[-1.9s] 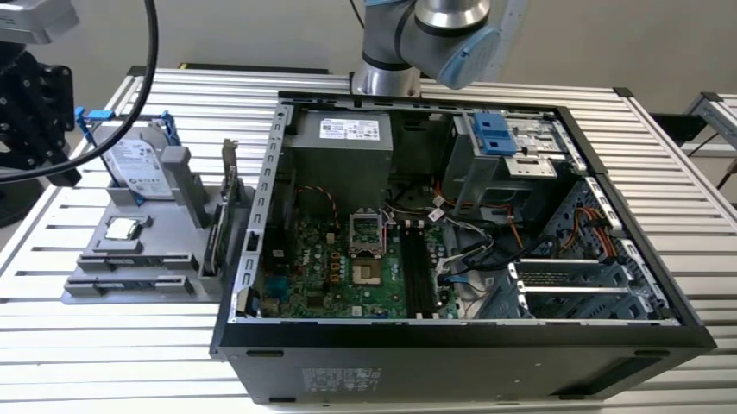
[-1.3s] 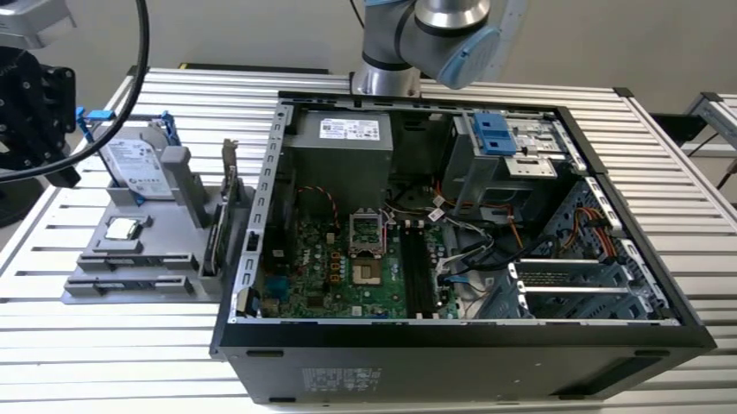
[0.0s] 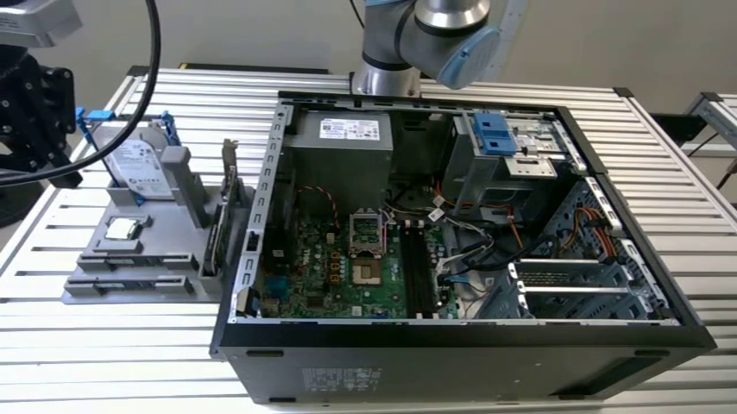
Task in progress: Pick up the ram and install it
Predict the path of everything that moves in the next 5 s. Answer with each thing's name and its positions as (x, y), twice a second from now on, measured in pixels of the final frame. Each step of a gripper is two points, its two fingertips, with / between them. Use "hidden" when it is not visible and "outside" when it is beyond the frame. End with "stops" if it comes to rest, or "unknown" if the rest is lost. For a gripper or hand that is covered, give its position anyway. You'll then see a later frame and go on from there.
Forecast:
gripper: (69, 183)/(69, 183) (69, 185)/(69, 185) (69, 186)/(69, 186) (69, 186)/(69, 186) (41, 205)/(82, 154) (36, 209)/(84, 147) (36, 209)/(84, 147) (37, 209)/(84, 147) stops

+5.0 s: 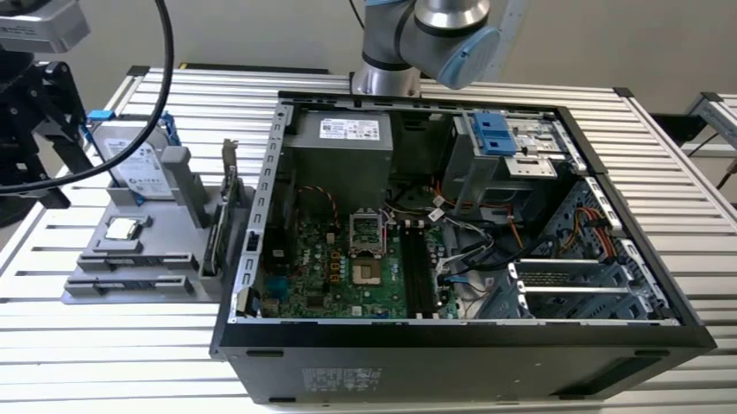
gripper: (41, 213)/(86, 152) (43, 216)/(88, 154) (46, 219)/(90, 158) (49, 222)/(92, 161) (52, 225)/(94, 164) (54, 229)/(96, 168) (58, 232)/(98, 171) (61, 236)/(101, 175) (64, 239)/(102, 178) (67, 241)/(104, 180) (70, 243)/(104, 183)

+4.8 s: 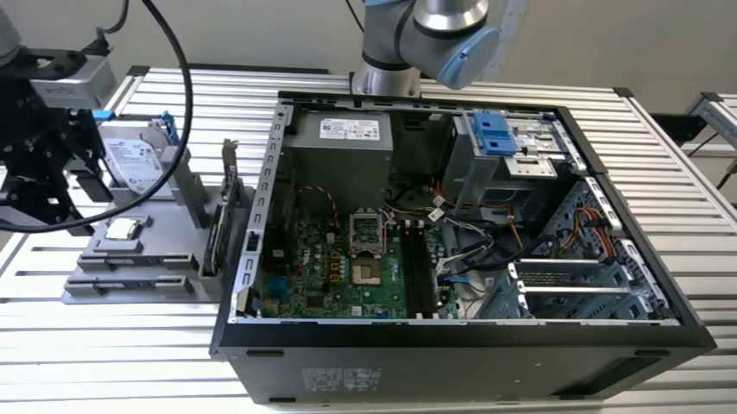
gripper: (69, 242)/(104, 182) (72, 244)/(104, 184) (74, 246)/(105, 185) (76, 248)/(107, 187) (78, 250)/(108, 190) (80, 252)/(110, 193) (82, 255)/(111, 195) (85, 257)/(113, 198) (87, 260)/(114, 200) stops

